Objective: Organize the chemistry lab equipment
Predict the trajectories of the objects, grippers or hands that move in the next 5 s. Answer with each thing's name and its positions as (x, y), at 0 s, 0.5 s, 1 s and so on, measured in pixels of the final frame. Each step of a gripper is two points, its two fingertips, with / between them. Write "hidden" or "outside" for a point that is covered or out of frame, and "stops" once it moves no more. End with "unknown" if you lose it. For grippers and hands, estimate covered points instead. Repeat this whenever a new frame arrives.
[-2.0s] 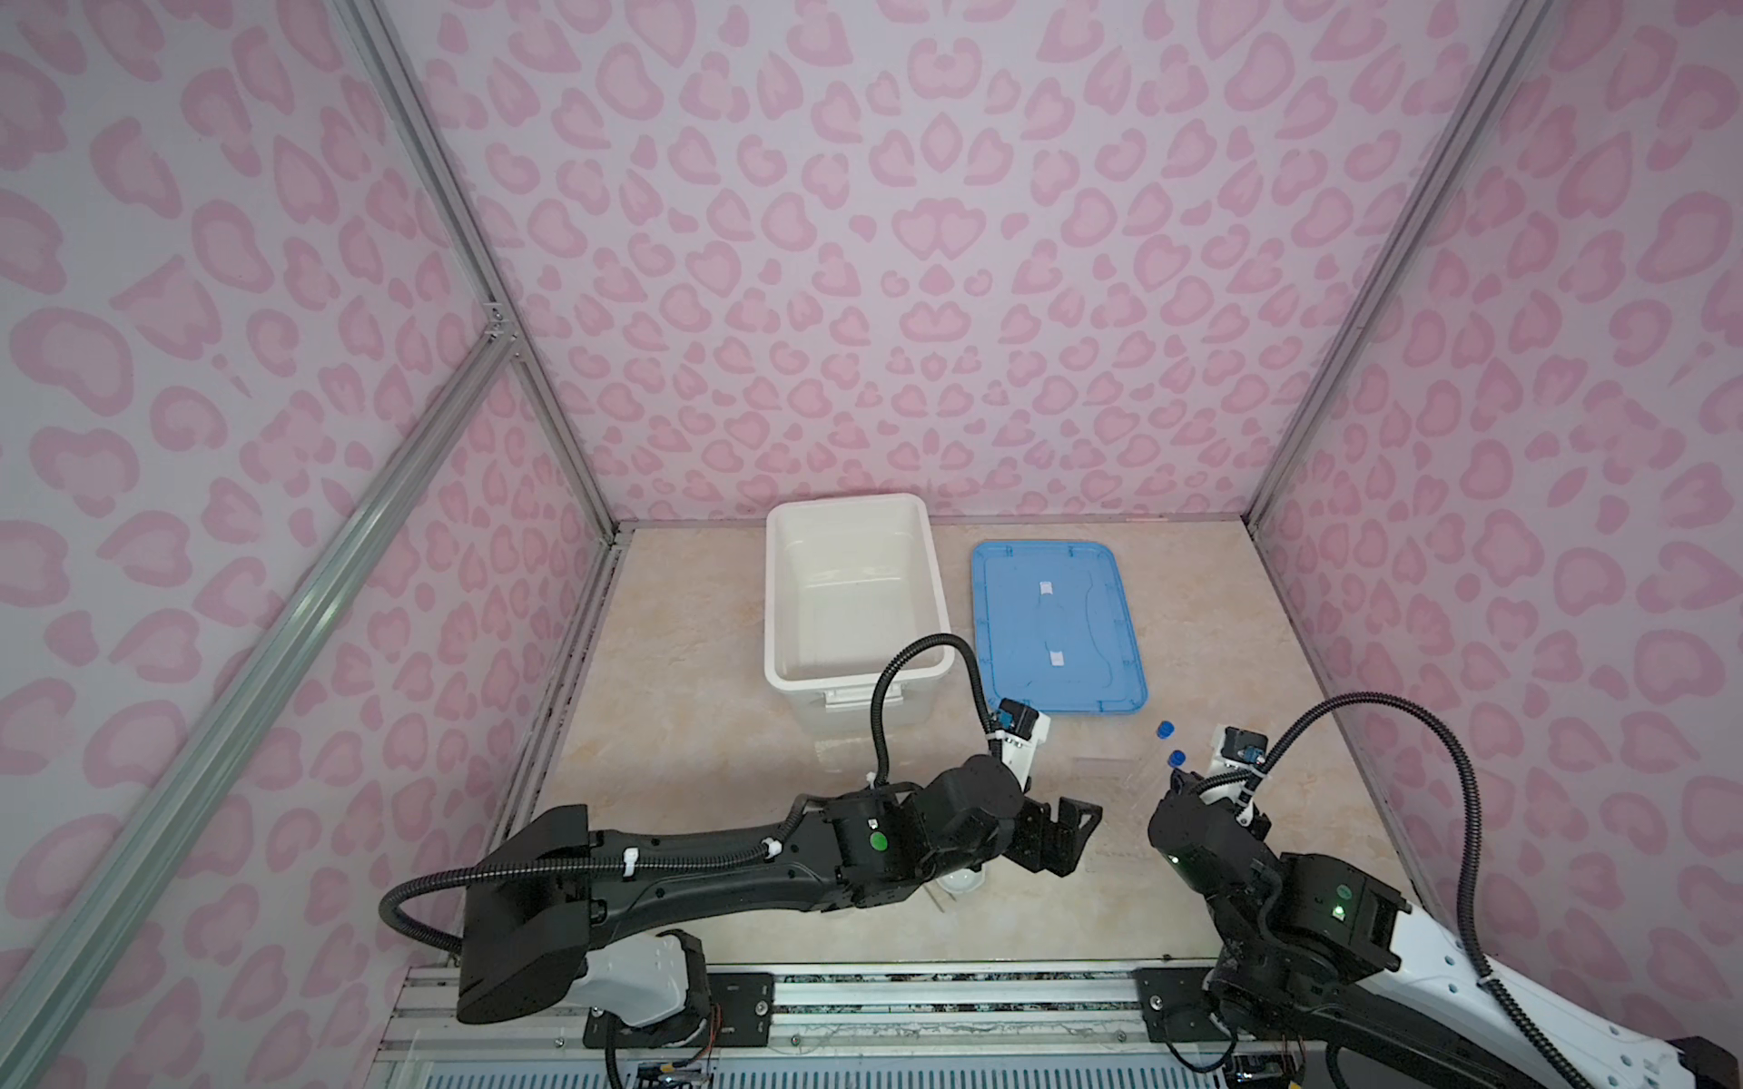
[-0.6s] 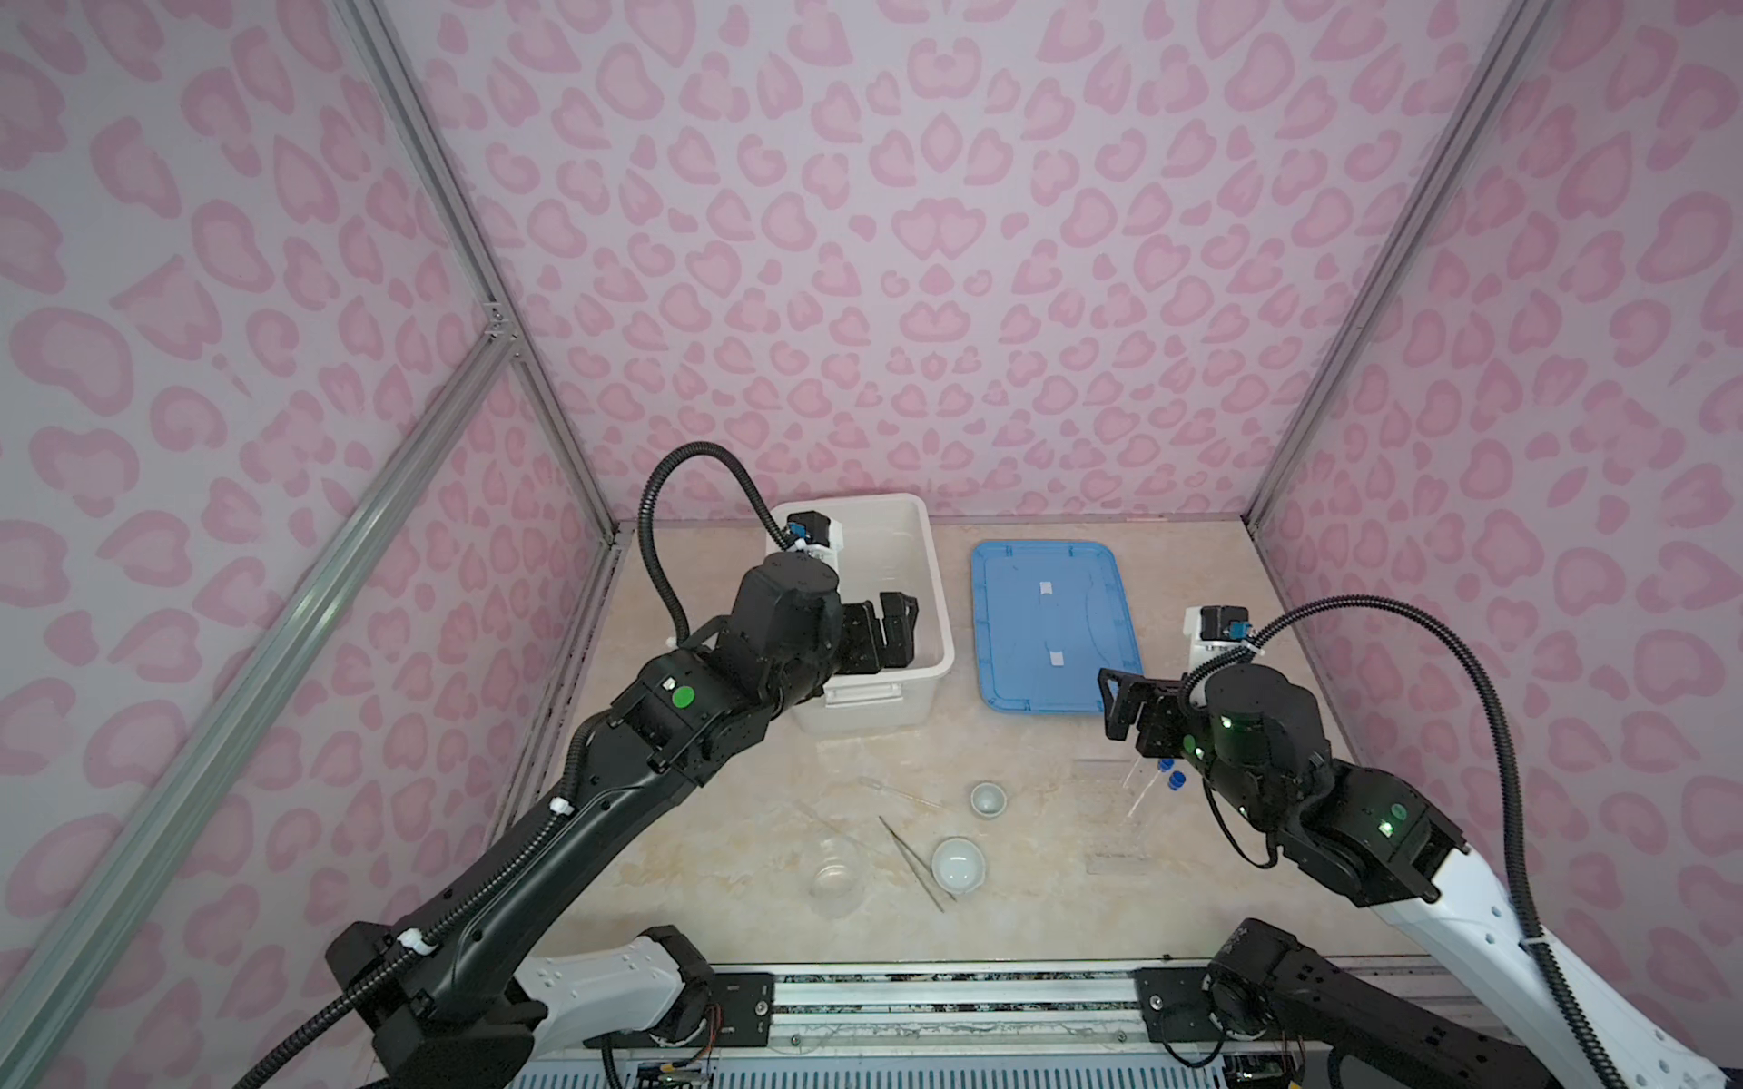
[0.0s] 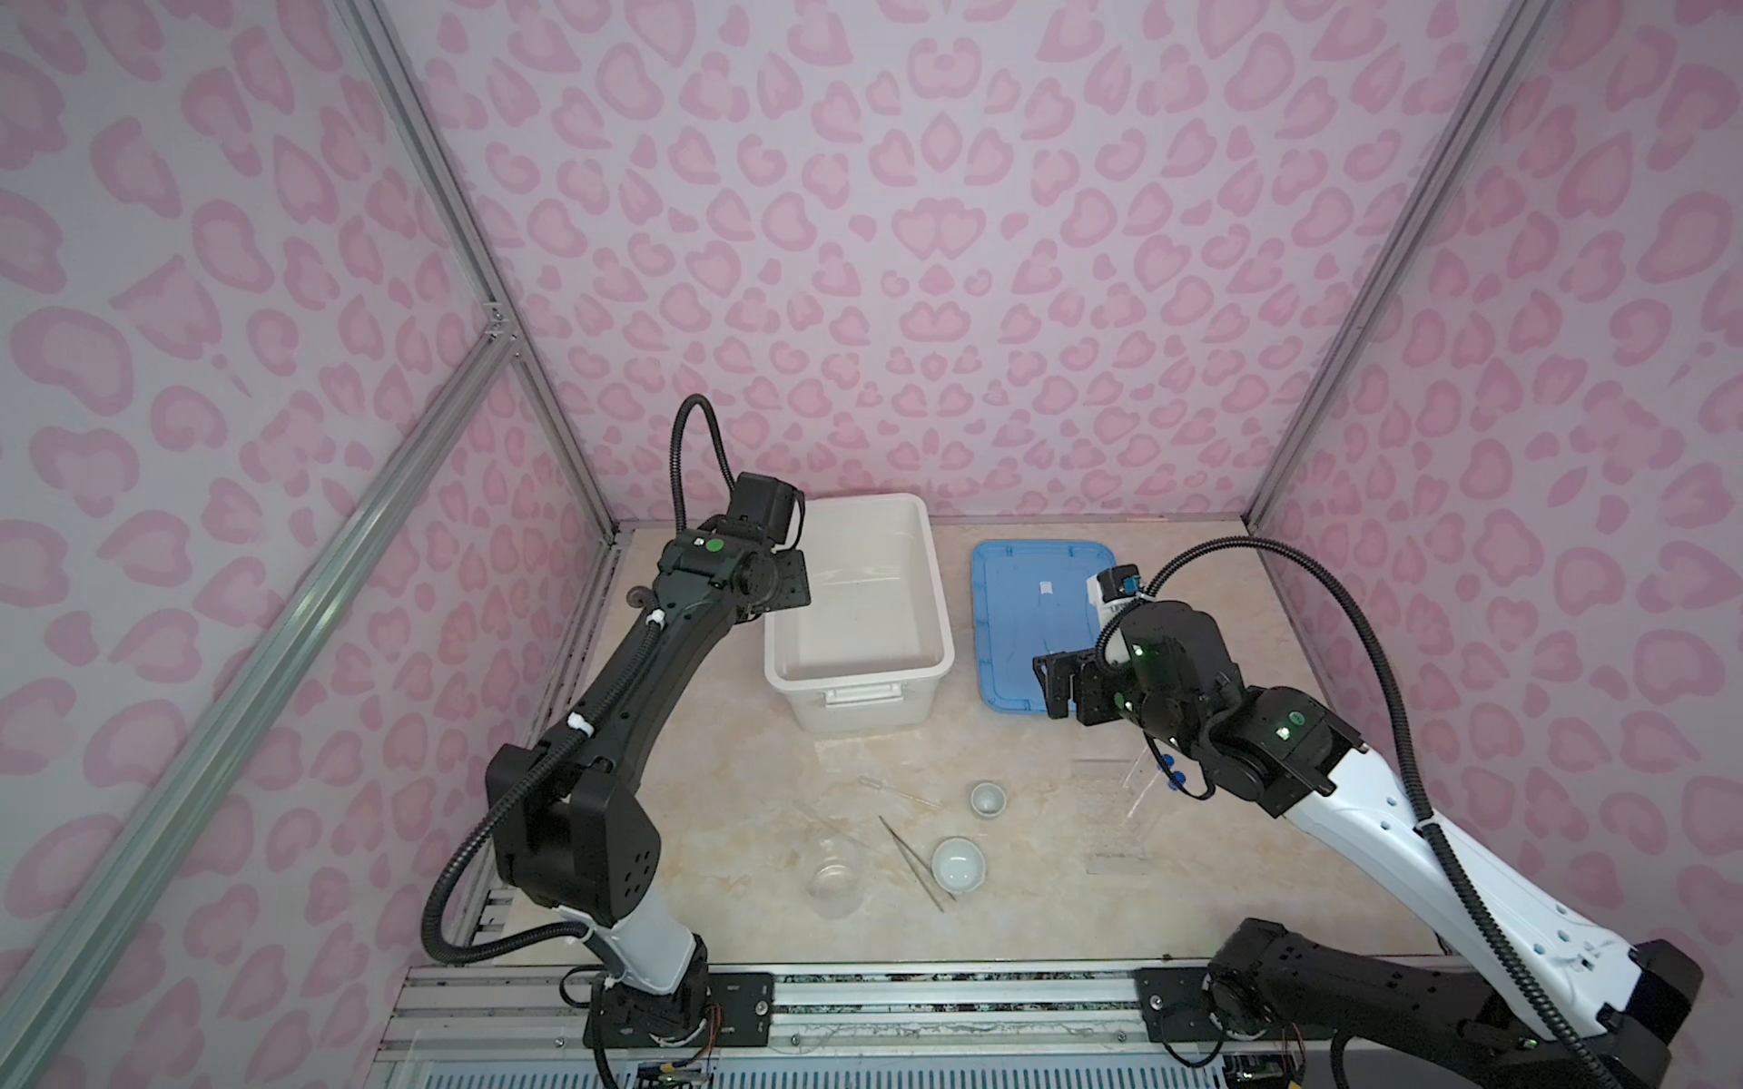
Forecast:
robot's left gripper: (744, 592)/(794, 584) (758, 594)/(777, 591) (746, 602)/(756, 599) (744, 656)/(760, 646) (790, 693)/(823, 671) (733, 633)/(794, 607) (717, 539)/(777, 538) (725, 560)/(764, 564) (717, 585)/(742, 586) (712, 632)/(739, 628) (694, 637)/(746, 627)
robot's right gripper: (1037, 662)/(1112, 649) (1021, 666)/(1093, 651) (1016, 669)/(1086, 656) (1011, 671)/(1080, 661) (1011, 668)/(1080, 658) (1019, 666)/(1089, 656) (1007, 679)/(1074, 664) (998, 681)/(1062, 664) stops

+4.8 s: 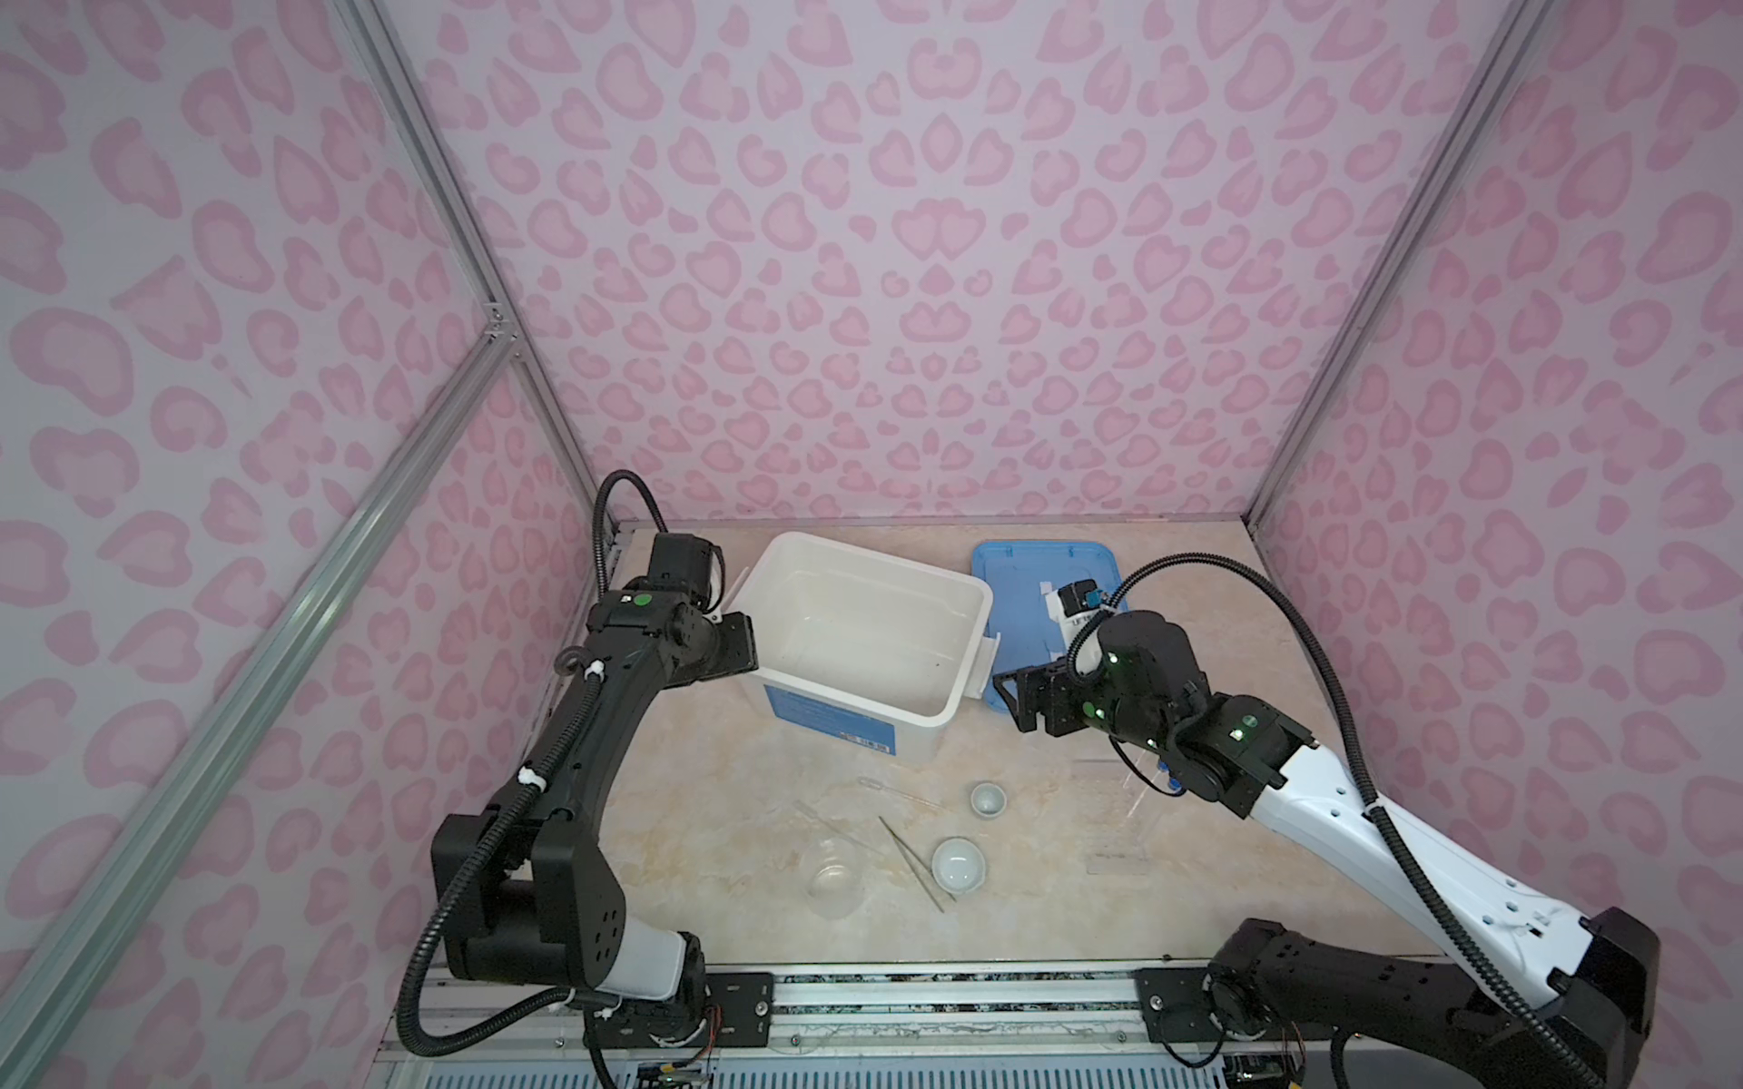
robot's left gripper: (709, 663)/(752, 654) (717, 612)/(759, 607) (719, 637)/(745, 634) (718, 676)/(749, 669) (720, 686)/(772, 673) (739, 629)/(771, 626) (735, 629)/(752, 627) (736, 630)/(758, 626) (702, 587)/(773, 572) (719, 708)/(798, 705) (759, 845)/(837, 853)
robot's right gripper: (996, 679)/(1057, 663) (1003, 678)/(1065, 663) (1001, 684)/(1063, 669) (1002, 684)/(1064, 669) (1004, 682)/(1066, 668) (1012, 684)/(1074, 670) (1006, 689)/(1068, 675) (1006, 687)/(1068, 673) (1015, 683)/(1082, 663) (1017, 734)/(1081, 692) (992, 788)/(1054, 740)

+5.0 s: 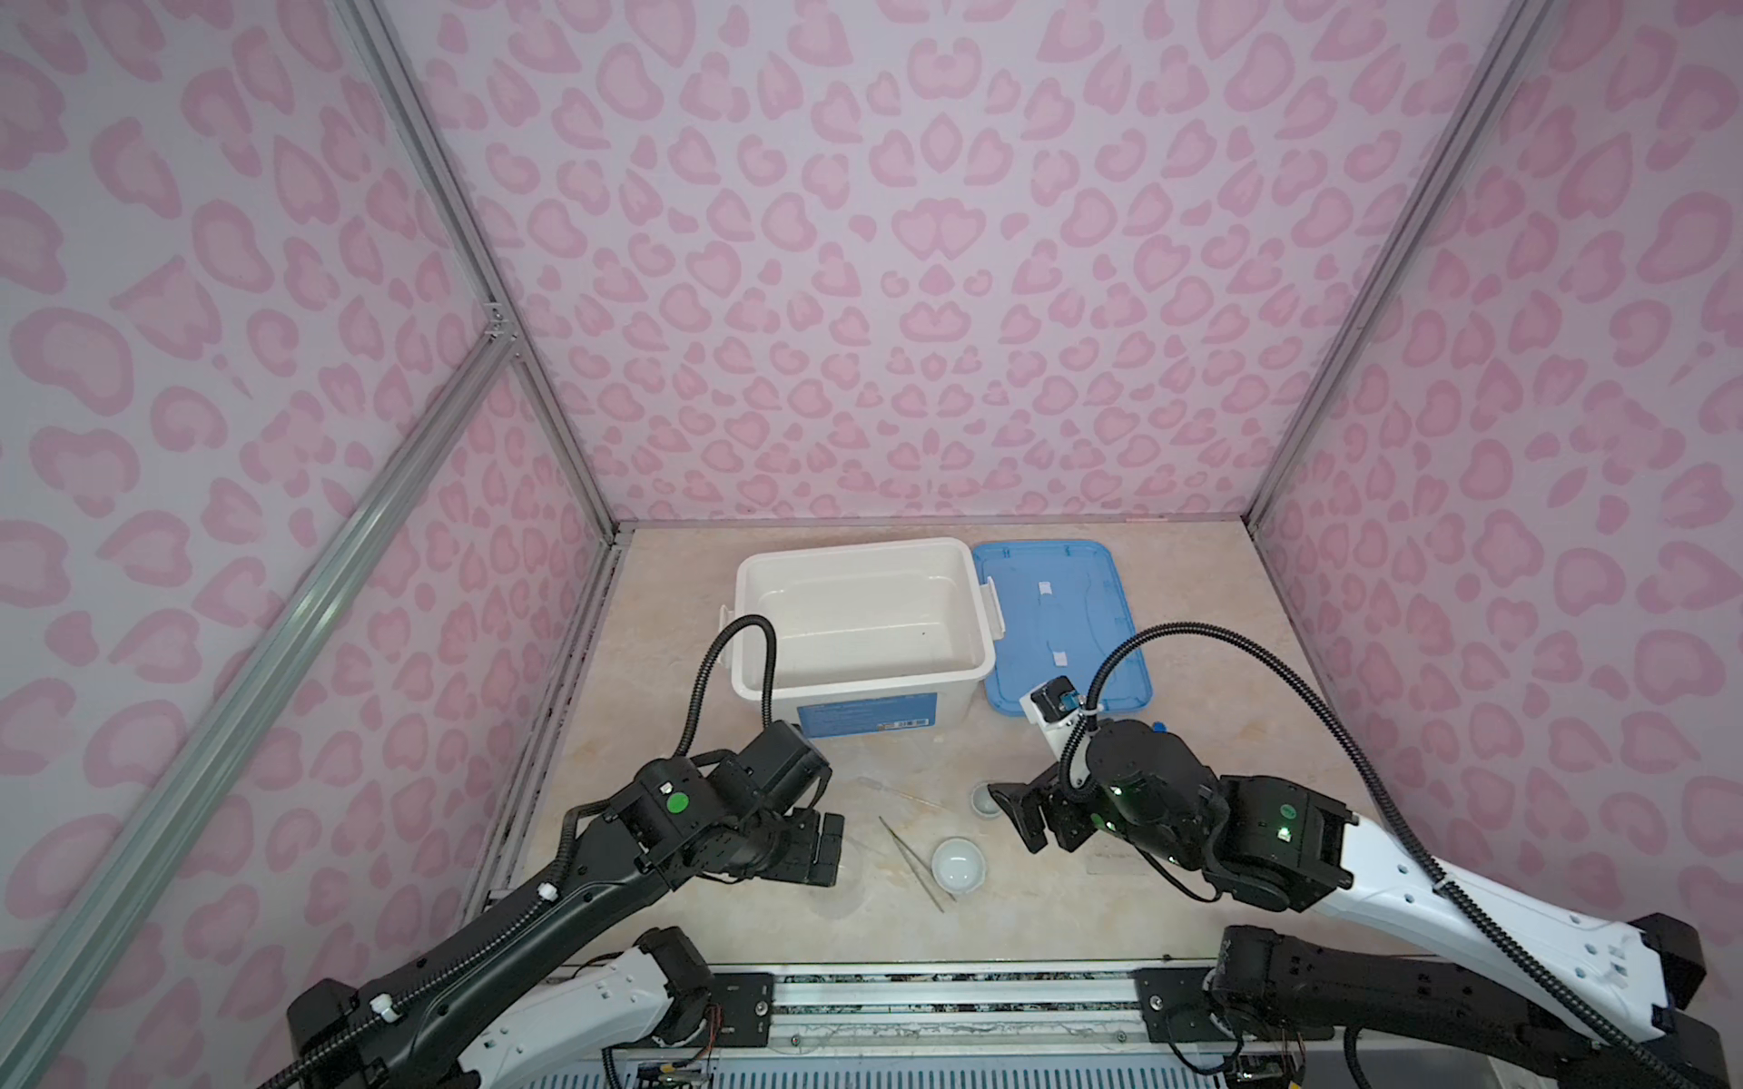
clear glass beaker: (833, 874) (833, 874) (833, 874) (833, 870) (804, 745) (790, 636) (799, 613) (801, 626) stops
robot's left gripper: (759, 845)/(837, 853) (787, 852)/(865, 863) (796, 859)/(865, 872) (805, 856)/(860, 865) (791, 718)/(849, 720) (773, 603)/(824, 604) (782, 597)/(827, 598) (778, 613)/(824, 613) (782, 624)/(829, 623) (779, 622)/(837, 621) (775, 583)/(842, 581)
robot's right gripper: (992, 788)/(1054, 739) (984, 799)/(1047, 751) (974, 798)/(1036, 751) (973, 802)/(1034, 755) (947, 731)/(1012, 690) (938, 628)/(1005, 606) (912, 620)/(973, 598) (906, 629)/(965, 607) (903, 629)/(960, 607) (903, 632)/(959, 610) (907, 622)/(970, 597)

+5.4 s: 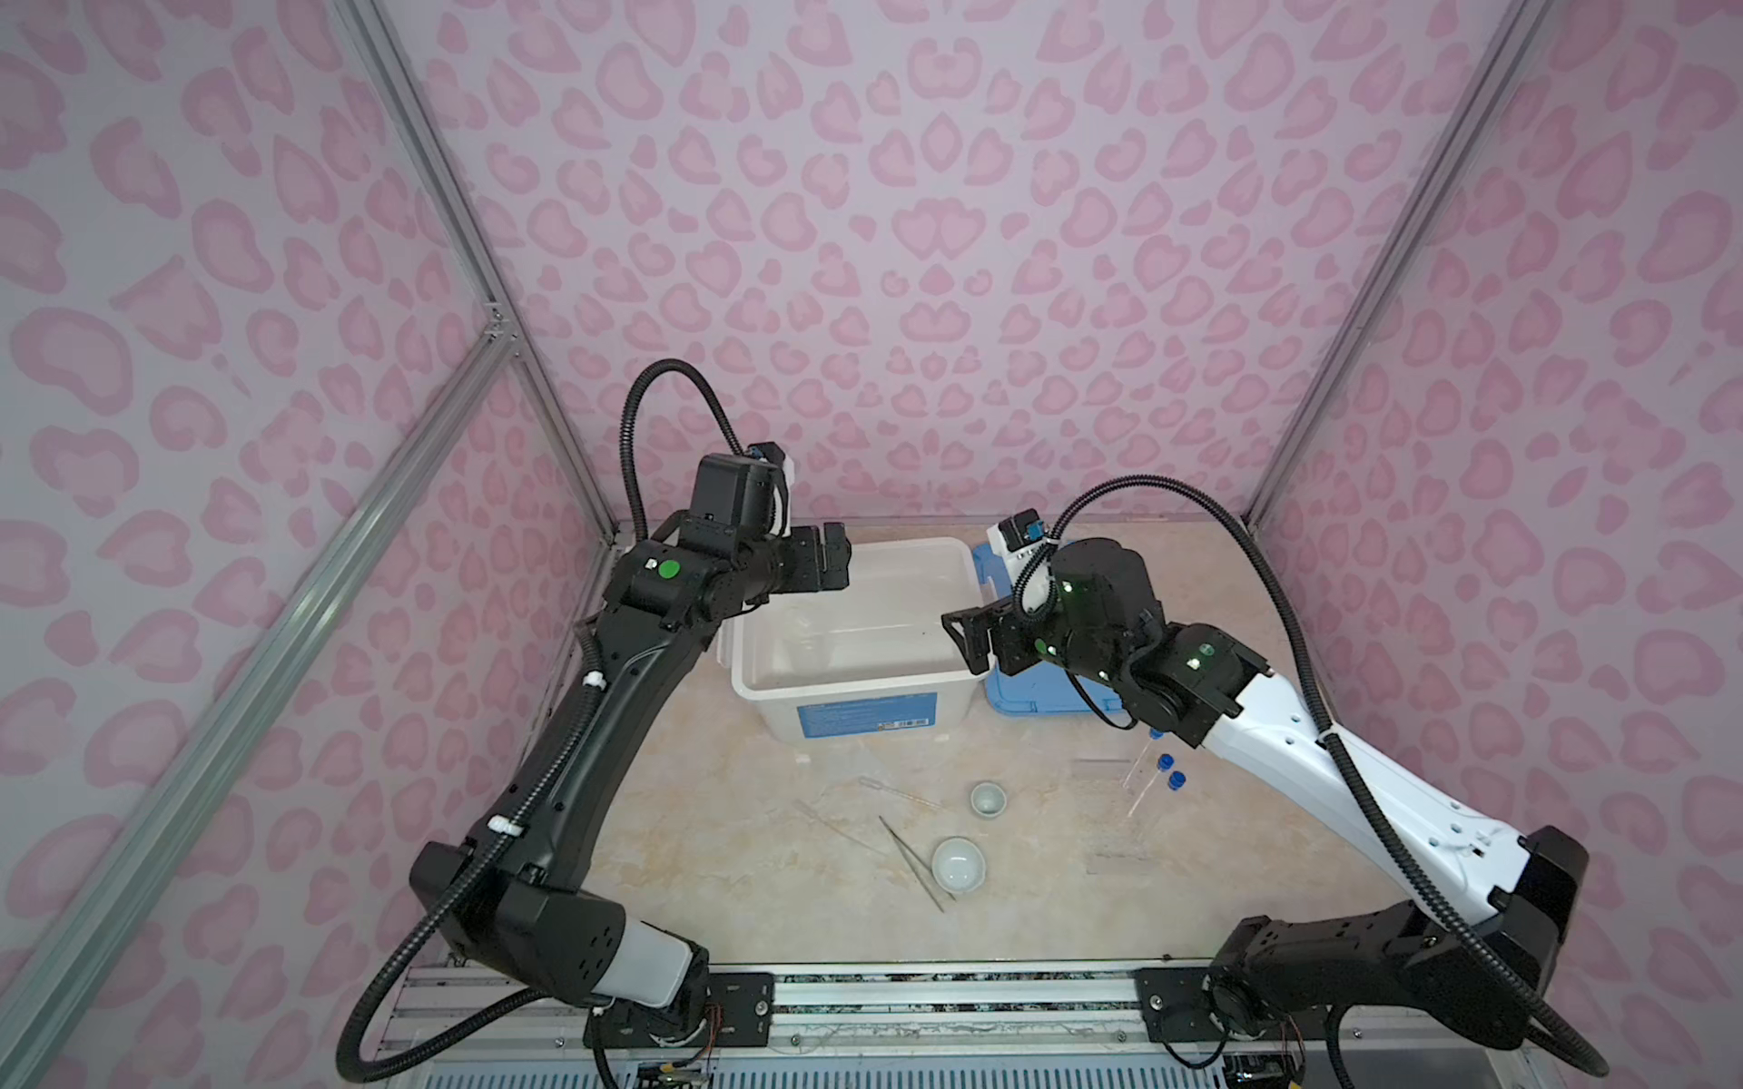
robot's left gripper: (776, 554)/(850, 549) (836, 647)/(909, 655) (890, 766)/(964, 787) (950, 785)/(1007, 805) (961, 795)/(1012, 813) (973, 792)/(1012, 806) (975, 795)/(1005, 806) (982, 763)/(1015, 774) (900, 663)/(936, 668) (817, 629)/(851, 630) (807, 656)/(838, 657)
robot's right gripper: (944, 620)/(1011, 591) (997, 699)/(1061, 665) (1025, 733)/(1083, 708) (1056, 715)/(1118, 698) (1071, 731)/(1135, 715) (1073, 734)/(1137, 719) (1075, 737)/(1139, 721) (1078, 721)/(1140, 705) (1031, 667)/(1088, 643) (923, 629)/(978, 601) (897, 634)/(951, 608)

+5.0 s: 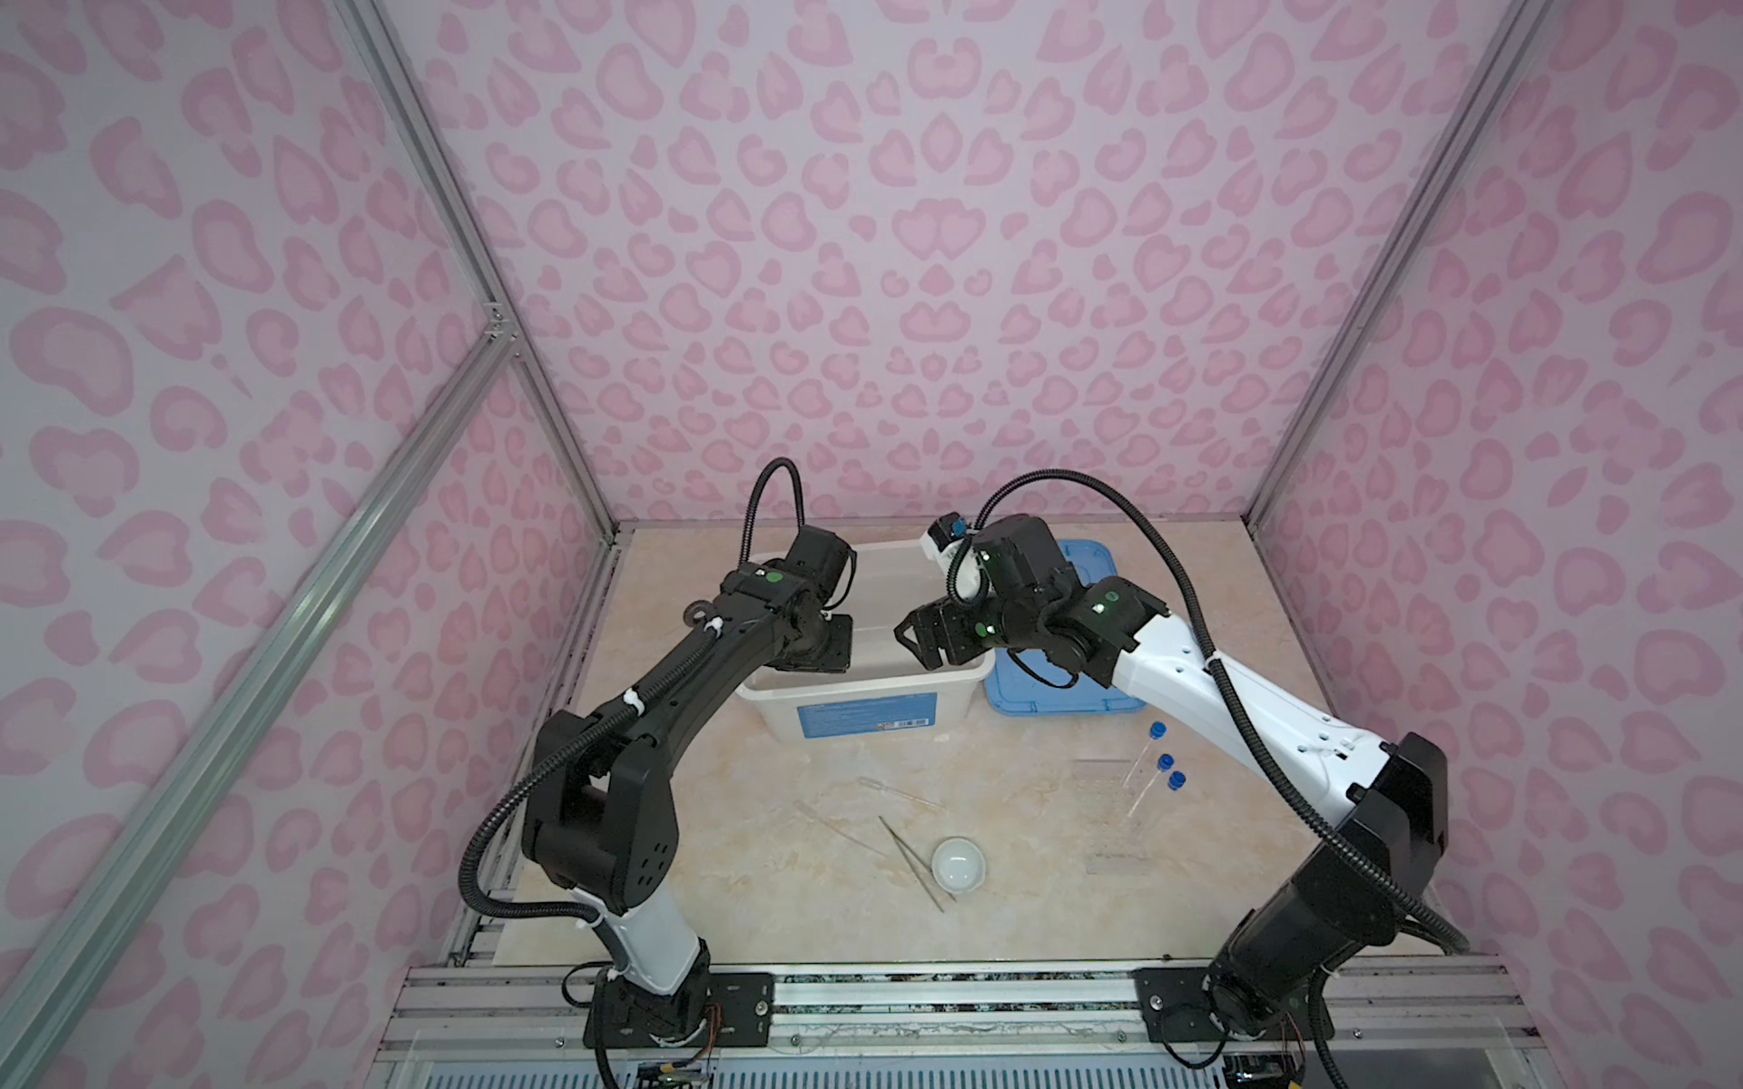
robot's left gripper: (807, 656)/(838, 657) (800, 664)/(830, 666) (802, 672)/(831, 674) (804, 684)/(832, 686) (804, 683)/(834, 685) (793, 672)/(843, 674) (791, 616)/(861, 617) (815, 604)/(892, 614) (867, 701)/(937, 733) (908, 778)/(971, 823) (928, 834)/(981, 891)
robot's right gripper: (897, 634)/(951, 608) (890, 641)/(943, 616) (889, 642)/(941, 618) (889, 643)/(941, 619) (891, 644)/(942, 620) (894, 636)/(946, 612) (920, 619)/(981, 587) (982, 688)/(1043, 650) (1013, 745)/(1071, 709) (1025, 766)/(1082, 737) (1037, 762)/(1095, 739)

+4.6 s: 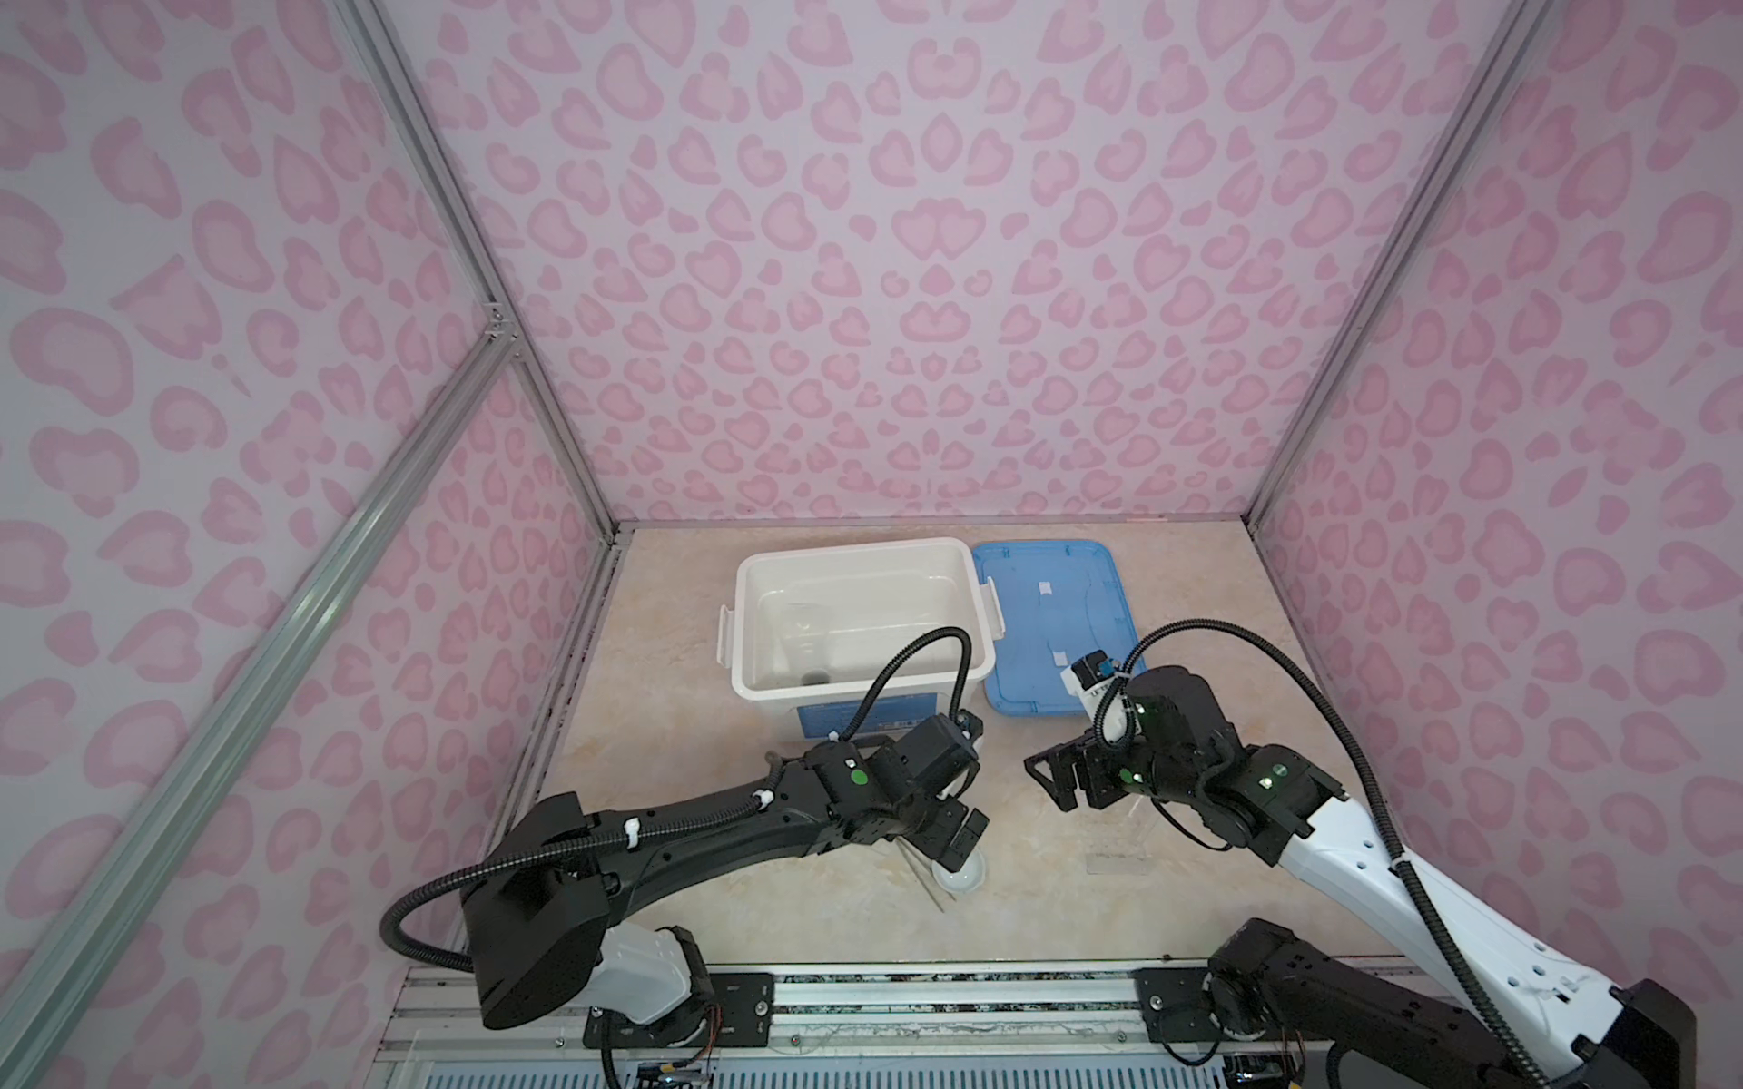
robot's left gripper: (915, 788)/(975, 835) (933, 837)/(984, 895) (921, 840)/(967, 898) (936, 830)/(982, 884) (931, 844)/(975, 898) (935, 841)/(972, 886) (938, 839)/(972, 878) (942, 799)/(981, 836) (877, 680)/(926, 703) (832, 627)/(879, 636) (832, 611)/(876, 617)
robot's right gripper: (1028, 764)/(1085, 737) (1037, 762)/(1096, 738) (1041, 762)/(1100, 739) (1042, 761)/(1101, 738) (1042, 762)/(1101, 740) (1042, 763)/(1101, 740) (1043, 762)/(1102, 740) (1043, 747)/(1101, 723) (1008, 690)/(1064, 664) (927, 631)/(982, 604) (907, 627)/(960, 604)

